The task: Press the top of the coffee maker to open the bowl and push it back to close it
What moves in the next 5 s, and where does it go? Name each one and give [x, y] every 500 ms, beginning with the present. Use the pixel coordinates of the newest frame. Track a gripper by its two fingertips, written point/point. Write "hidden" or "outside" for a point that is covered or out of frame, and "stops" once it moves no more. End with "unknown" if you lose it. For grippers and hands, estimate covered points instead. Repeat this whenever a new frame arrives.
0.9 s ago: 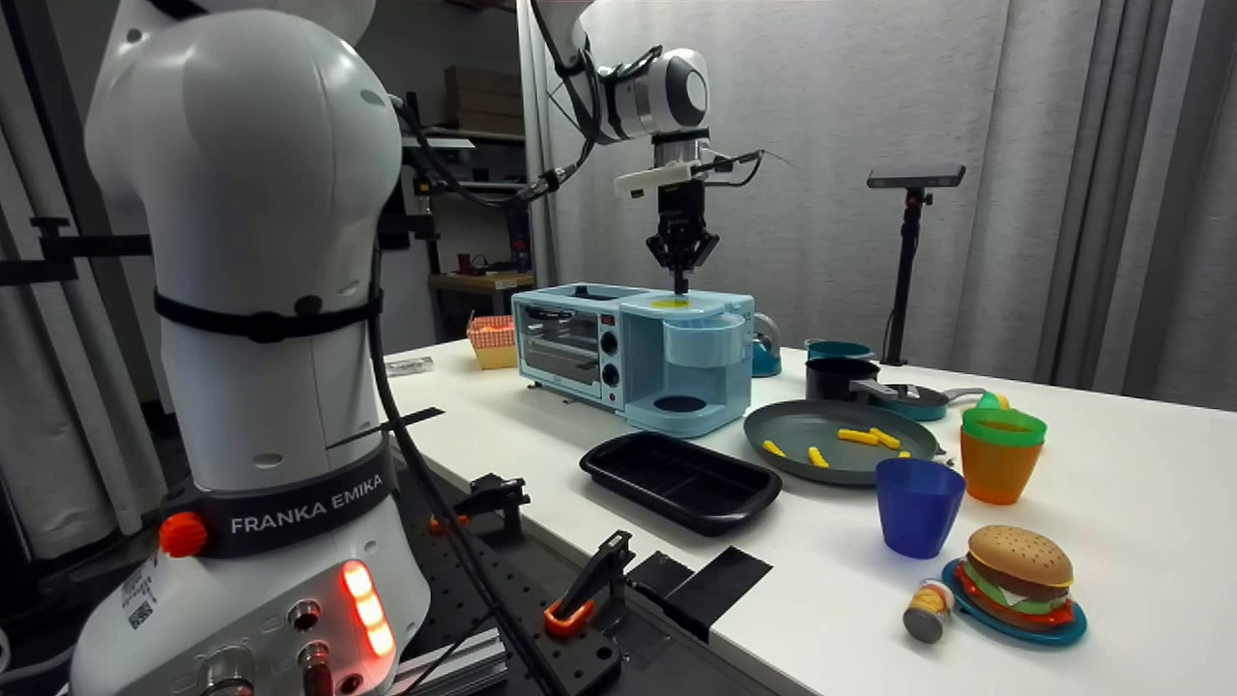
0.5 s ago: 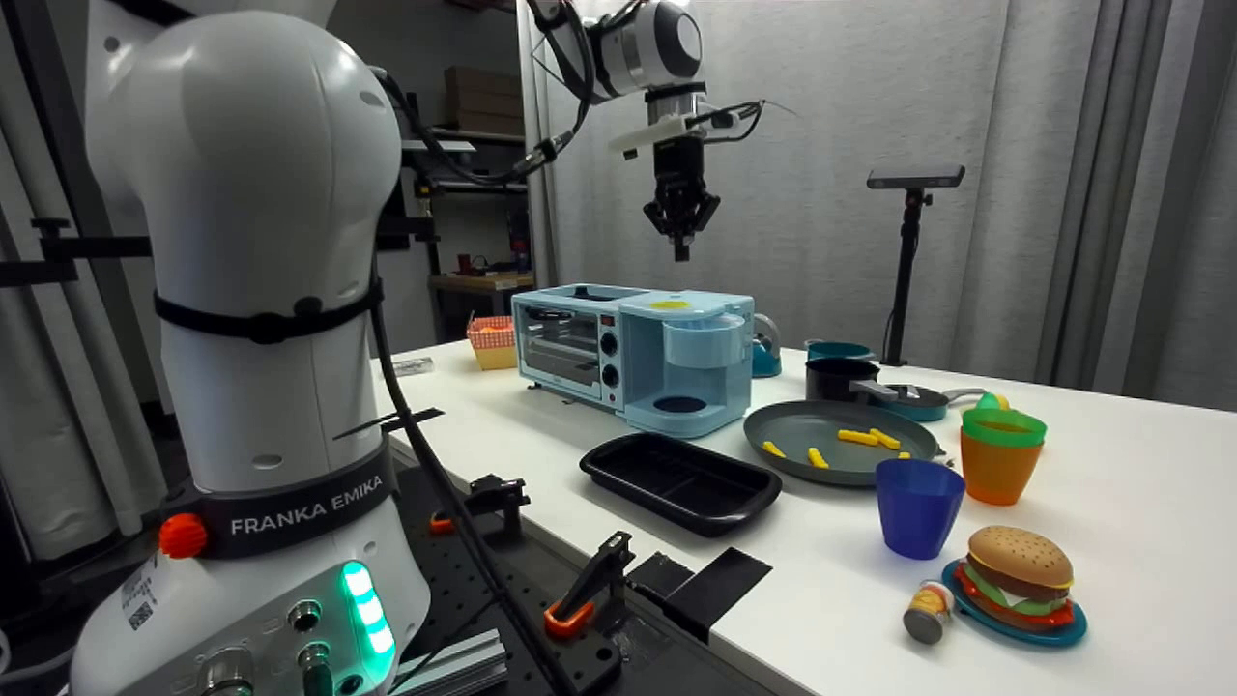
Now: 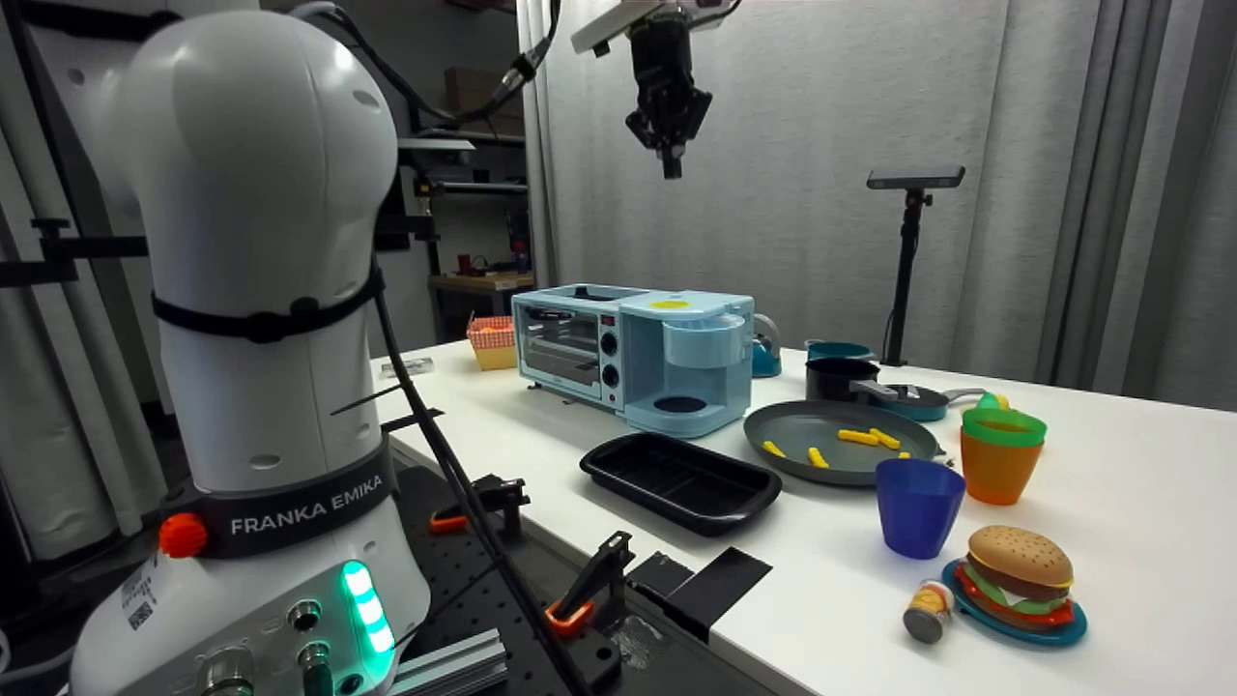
gripper: [676, 176]/[676, 177] [721, 146]/[720, 146] [749, 207]/[749, 207] [760, 245]/[759, 245] [764, 263]/[764, 263] [761, 283]/[761, 283] [749, 307]/[748, 307] [748, 317]/[747, 317] [748, 328]/[748, 328] [747, 338]/[746, 338] [715, 324]/[714, 324]

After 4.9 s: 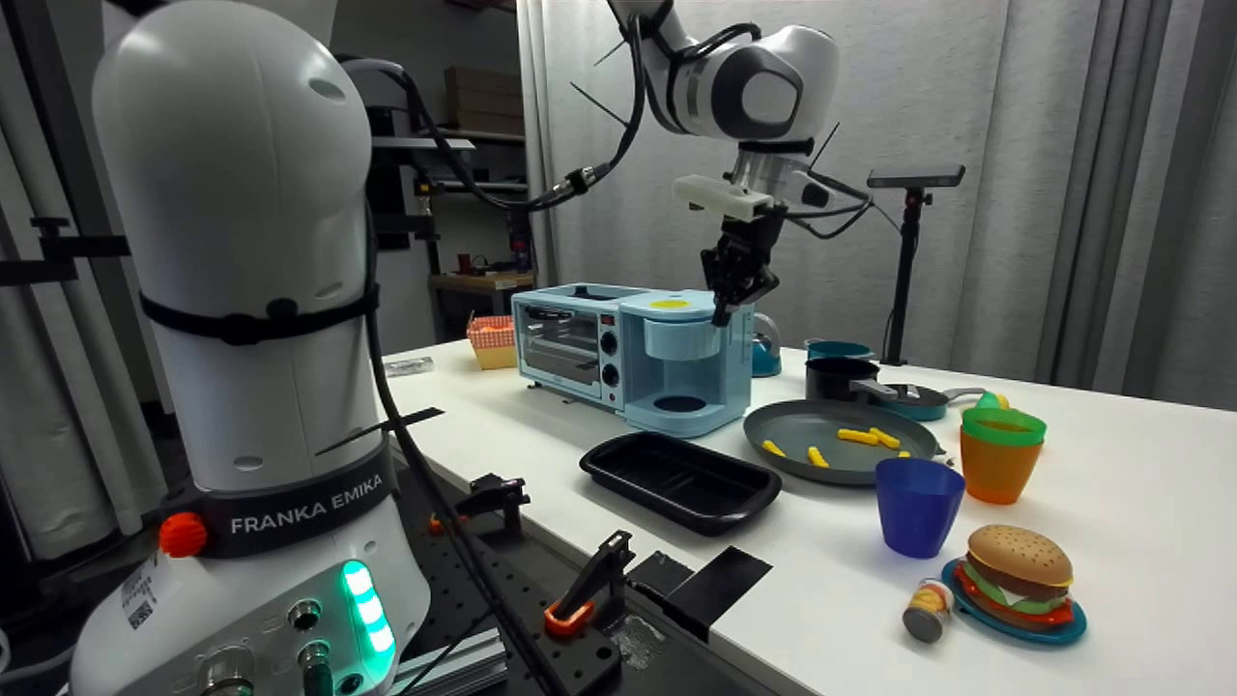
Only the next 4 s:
gripper: [720, 326]/[719, 326] [695, 316]/[694, 316] [683, 313]/[682, 313] [687, 298]/[686, 297] [693, 253]/[693, 253] [679, 223]/[678, 223] [673, 214]/[672, 214] [671, 223]/[670, 223] [675, 230]/[660, 229]

